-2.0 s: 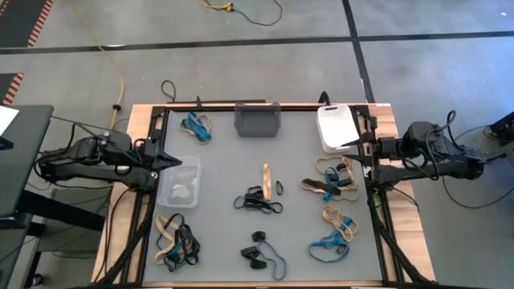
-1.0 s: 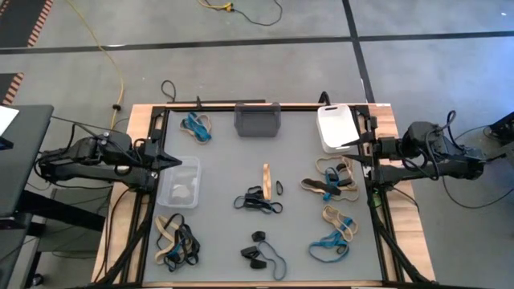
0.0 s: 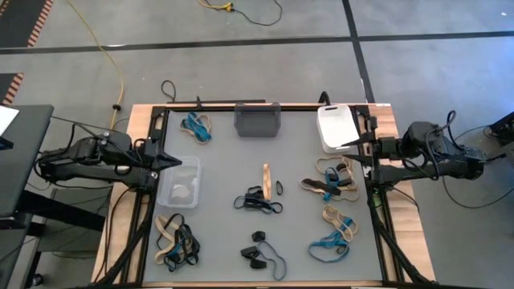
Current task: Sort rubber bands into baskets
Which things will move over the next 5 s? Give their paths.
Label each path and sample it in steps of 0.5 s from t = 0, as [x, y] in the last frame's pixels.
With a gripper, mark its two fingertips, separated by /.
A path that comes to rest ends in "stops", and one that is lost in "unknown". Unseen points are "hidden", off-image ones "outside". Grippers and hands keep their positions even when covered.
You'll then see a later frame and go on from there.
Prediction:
robot's right gripper: [341, 155]/[340, 146] [341, 155]/[340, 146] [341, 155]/[340, 146] [341, 155]/[340, 146] [341, 155]/[340, 146] [341, 154]/[340, 145] [374, 116]/[374, 104] [321, 131]/[322, 121] [316, 175]/[316, 167] [275, 175]/[275, 166] [285, 155]/[286, 143]

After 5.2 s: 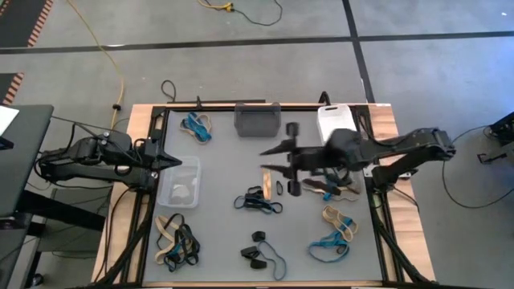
tan rubber band: [267, 181] [267, 181] [267, 181] [267, 181] [267, 181] [266, 152] [264, 116] [262, 112] [261, 116] [263, 120] [263, 120]
robot's right gripper: [259, 165]/[259, 154] [272, 174]/[271, 167] [269, 174]/[267, 167] [266, 169]/[265, 162] [264, 168]/[264, 166] [261, 152]/[261, 152] [262, 93]/[262, 93] [263, 85]/[264, 85] [262, 105]/[262, 105] [265, 115]/[265, 112] [266, 126]/[268, 114]

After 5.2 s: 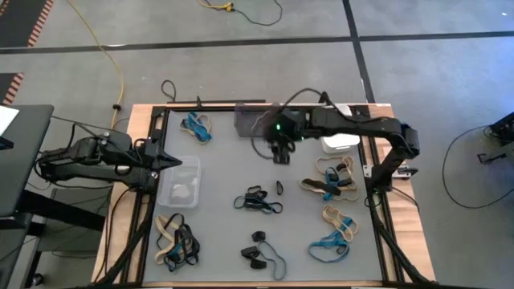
tan rubber band: [318, 187] [318, 187] [318, 187] [317, 186] [316, 186] [303, 181] [287, 172] [283, 157] [268, 119] [262, 110] [262, 116]
long black rubber band: [322, 186] [322, 186] [322, 186] [321, 185] [319, 184] [313, 182] [304, 180] stops
robot's right gripper: [268, 148]/[269, 136] [271, 201]/[268, 189] [296, 206]/[293, 195] [304, 197]/[304, 186] [303, 188]/[304, 181] [293, 176]/[293, 176] [290, 170]/[290, 169] [281, 146]/[281, 146] [264, 110]/[264, 110] [257, 107]/[257, 106] [266, 119]/[267, 116]

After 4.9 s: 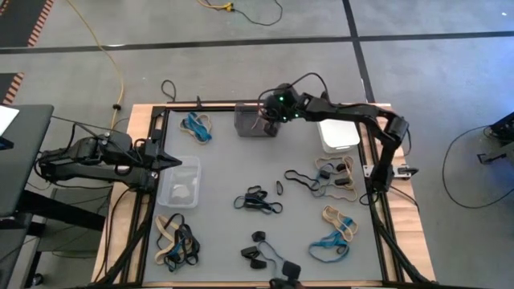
long black rubber band: [303, 180] [303, 180] [303, 180] [303, 180] [303, 180] [300, 175] [318, 138] [333, 127] [339, 130] stops
robot's right gripper: [262, 117]/[263, 115] [282, 132]/[285, 123] [301, 169]/[302, 160] [301, 178]/[303, 169] [303, 177]/[305, 170] [298, 163]/[298, 163] [324, 111]/[325, 111] [342, 112]/[344, 111] [338, 121]/[343, 116] [322, 133]/[328, 125] [291, 183]/[292, 173]

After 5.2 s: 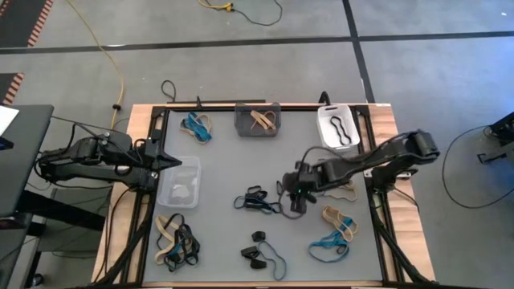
small black rubber band: [279, 188] hidden hidden hidden hidden [334, 131] [335, 132] [335, 134] hidden [336, 136] [336, 136]
robot's right gripper: [287, 196]/[288, 186] [280, 200]/[282, 190] [279, 190]/[280, 184] [281, 187]/[281, 187] [296, 155]/[296, 155] [332, 125]/[332, 125] [338, 128]/[338, 127] [336, 130]/[341, 126] [317, 143]/[322, 136] [287, 187]/[288, 178] [267, 200]/[267, 191]

